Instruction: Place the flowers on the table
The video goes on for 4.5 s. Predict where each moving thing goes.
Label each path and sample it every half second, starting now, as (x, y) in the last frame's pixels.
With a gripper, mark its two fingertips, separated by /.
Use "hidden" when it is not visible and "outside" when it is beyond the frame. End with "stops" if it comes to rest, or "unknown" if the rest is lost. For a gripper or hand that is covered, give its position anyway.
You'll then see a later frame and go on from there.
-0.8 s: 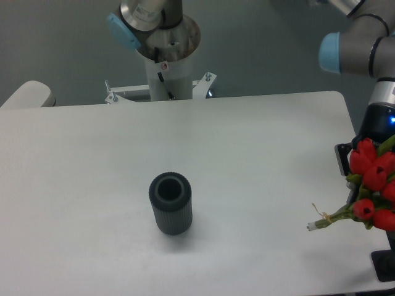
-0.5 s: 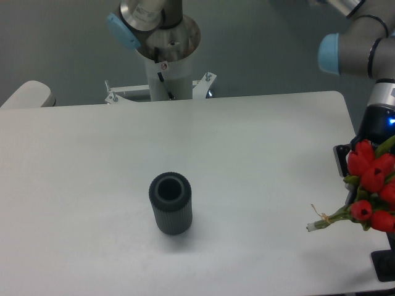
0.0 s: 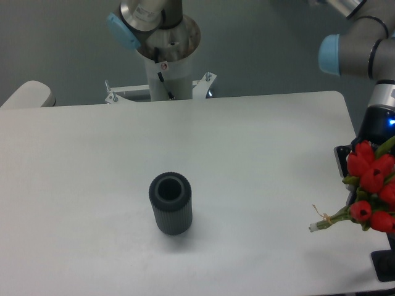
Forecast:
red tulip bouquet: (367, 195) (354, 202) (324, 204) (288, 202) (272, 203) (269, 217) (267, 227) (266, 230) stops
gripper: (362, 208)/(349, 204) (351, 211)/(339, 207) (329, 201)/(317, 199) (303, 184)/(293, 182) (284, 185)/(275, 182) (281, 201)/(273, 197) (282, 216)/(273, 212) (305, 227)/(272, 212) (322, 248)/(283, 231) (388, 228)/(345, 210)

